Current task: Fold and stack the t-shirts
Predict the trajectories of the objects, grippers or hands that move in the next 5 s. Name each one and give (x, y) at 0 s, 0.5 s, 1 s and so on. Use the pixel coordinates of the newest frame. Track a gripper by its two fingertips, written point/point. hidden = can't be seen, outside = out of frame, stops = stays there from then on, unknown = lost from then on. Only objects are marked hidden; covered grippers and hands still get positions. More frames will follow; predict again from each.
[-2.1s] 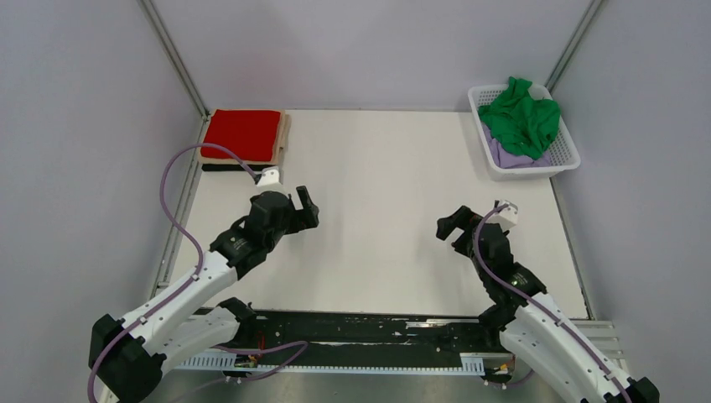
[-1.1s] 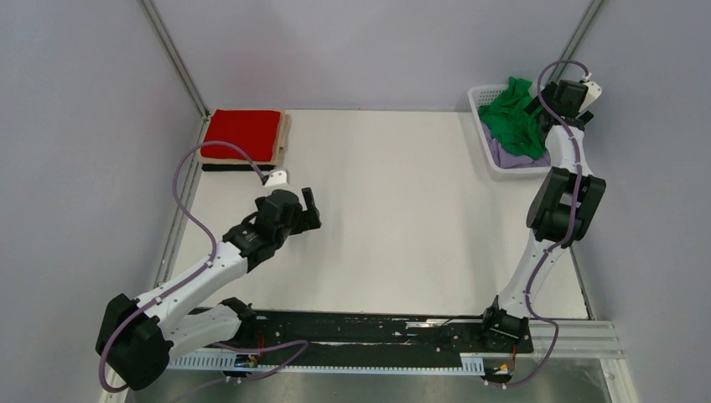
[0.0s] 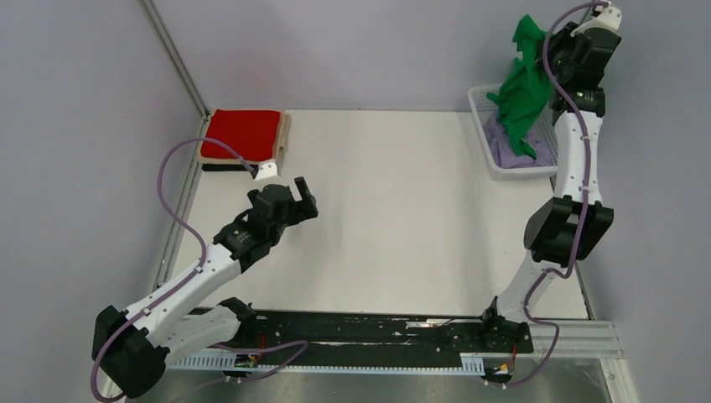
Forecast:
green t-shirt: (524, 87) (424, 105) (389, 176) (391, 214) (392, 214) (392, 214) (376, 216) (353, 220) (341, 223) (338, 219) (360, 176)
robot's left gripper: (283, 206)/(313, 198) (260, 206)/(290, 194) (250, 220)/(279, 205) (269, 222)/(298, 209) (317, 201)/(343, 194) (341, 198)/(351, 196) (339, 201)/(339, 201) (312, 199)/(312, 199) (302, 203)/(302, 203) (289, 186)/(289, 186) (244, 156)/(244, 156)
robot's right gripper: (542, 45)/(544, 46) (409, 51)/(410, 51) (419, 139)/(421, 139) (459, 191)/(484, 208) (454, 205)/(479, 220) (451, 209)/(477, 224) (442, 212)/(469, 225) (406, 235)/(430, 237) (407, 243)/(418, 244) (433, 200)/(433, 200) (475, 184)/(476, 184)

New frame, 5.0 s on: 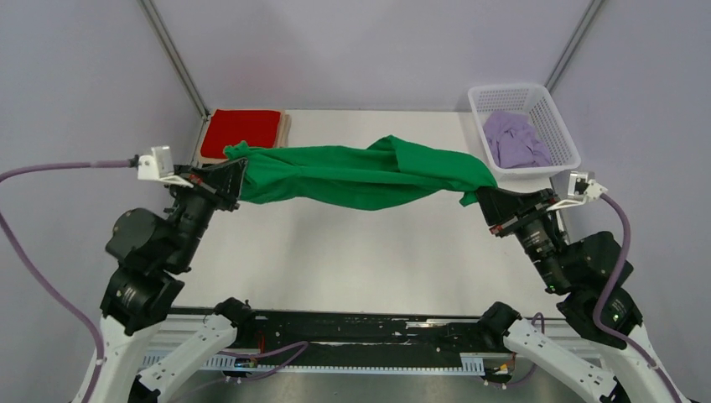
green t-shirt: (361, 174) (346, 209) (364, 220) (364, 220) (364, 220) (361, 221) (357, 221) (355, 222) (355, 223) (354, 217) (347, 182)
robot's left gripper: (246, 155)/(246, 155) (298, 174)/(299, 173) (285, 216)/(315, 210) (302, 221)/(321, 216) (314, 221)/(314, 221) (306, 215)/(306, 215) (301, 227)/(301, 227) (300, 230)/(300, 230) (299, 233)/(299, 233) (296, 219)/(296, 219) (258, 140)/(258, 140)
robot's right gripper: (475, 183)/(475, 183) (447, 210)/(448, 210) (438, 225)/(470, 239) (418, 227)/(449, 235) (414, 240)/(445, 247) (409, 249)/(431, 253) (404, 259)/(424, 262) (396, 250)/(415, 251) (399, 245)/(414, 247) (416, 229)/(416, 229) (471, 175)/(471, 175)

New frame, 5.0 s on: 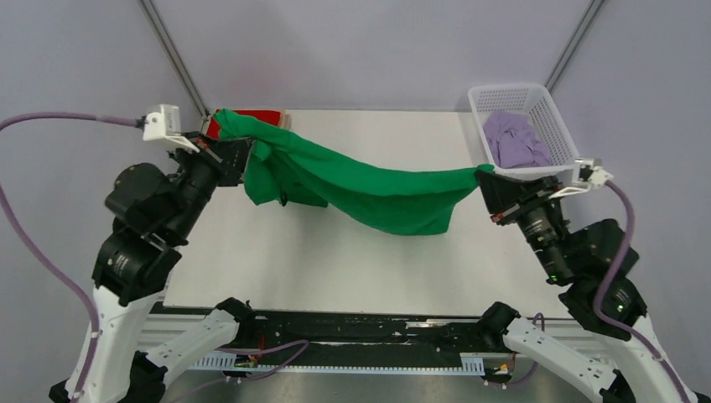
green t-shirt: (347, 179) (346, 199) (376, 225) (377, 236) (376, 233) stops
robot's left gripper: (253, 135)/(253, 135) (188, 116)/(188, 116) (286, 115)/(286, 115) (307, 156)/(334, 158) (298, 184)/(326, 181) (289, 244)/(316, 234) (272, 258)/(300, 245) (297, 188)/(323, 175) (316, 164)/(339, 153) (324, 154)/(346, 143) (326, 155)/(347, 143)
robot's right gripper: (477, 171)/(477, 171) (569, 159)/(569, 159) (489, 133)/(490, 134) (453, 153)/(482, 167) (432, 189)/(458, 201) (431, 226)/(456, 242) (431, 222)/(455, 238) (428, 197)/(453, 211) (428, 197)/(453, 211) (425, 202)/(449, 216) (422, 198)/(446, 212)

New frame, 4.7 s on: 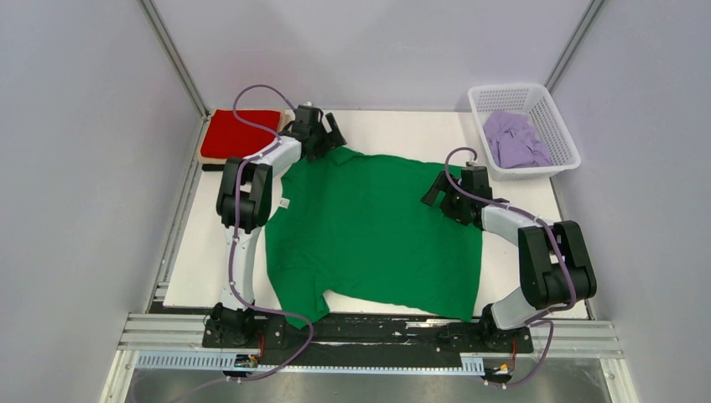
robot's left gripper: (325, 154)/(346, 143) (325, 155)/(346, 143) (324, 151)/(346, 139) (329, 151)/(349, 138) (339, 142)/(357, 128) (363, 130)/(379, 115) (366, 131)/(387, 122) (343, 134)/(367, 124) (347, 146)/(369, 135) (360, 145)/(381, 133) (374, 141)/(395, 129)

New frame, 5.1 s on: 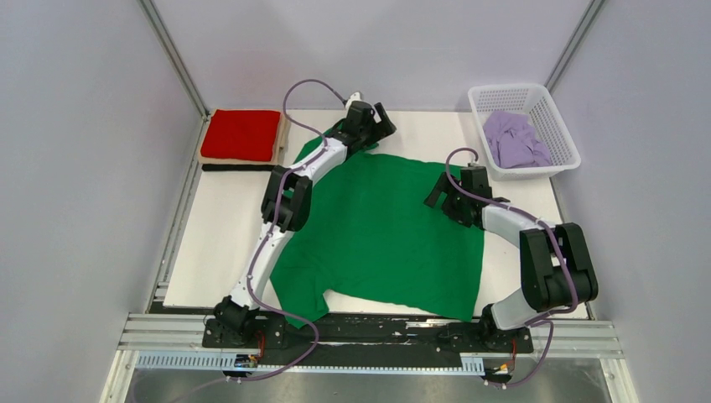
green t-shirt: (371, 228) (371, 228) (371, 228) (372, 221) (375, 210) stops
robot's left gripper: (374, 139)/(395, 128) (342, 127)/(368, 120) (320, 159)/(344, 152) (301, 152)/(321, 138) (300, 149)/(319, 133) (304, 145)/(324, 131) (308, 152)/(338, 144) (287, 268)/(319, 265) (296, 305)/(317, 308) (307, 307)/(316, 308) (305, 309)/(305, 309)
robot's right gripper: (426, 201)/(451, 215) (435, 201)/(462, 215) (436, 178)/(463, 191) (432, 161)/(458, 173) (432, 142)/(456, 153) (431, 138)/(456, 148) (426, 151)/(457, 161) (457, 219)/(484, 238) (463, 218)/(490, 239) (465, 218)/(491, 239) (462, 236)/(486, 262)

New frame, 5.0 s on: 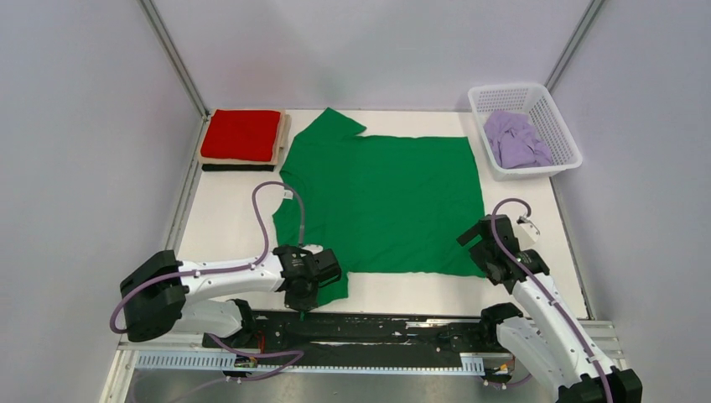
green t-shirt: (375, 206) (375, 206) (375, 206) (375, 203) (377, 198) (376, 188) (378, 181) stops
robot's left gripper: (304, 310)/(304, 310) (305, 310)/(305, 310) (307, 309)/(307, 309) (324, 286)/(324, 286) (328, 231)/(328, 231) (324, 203)/(324, 203) (315, 180)/(315, 180) (303, 172)/(325, 163) (303, 178)/(328, 167) (332, 194)/(354, 183) (342, 167)/(364, 158)
robot's right gripper: (463, 240)/(486, 266) (473, 261)/(484, 282) (478, 268)/(482, 275) (476, 263)/(476, 263) (472, 246)/(472, 246) (477, 226)/(478, 227) (478, 212)/(479, 213) (474, 195)/(485, 204) (454, 188)/(479, 209) (437, 195)/(461, 213) (436, 198)/(460, 215)

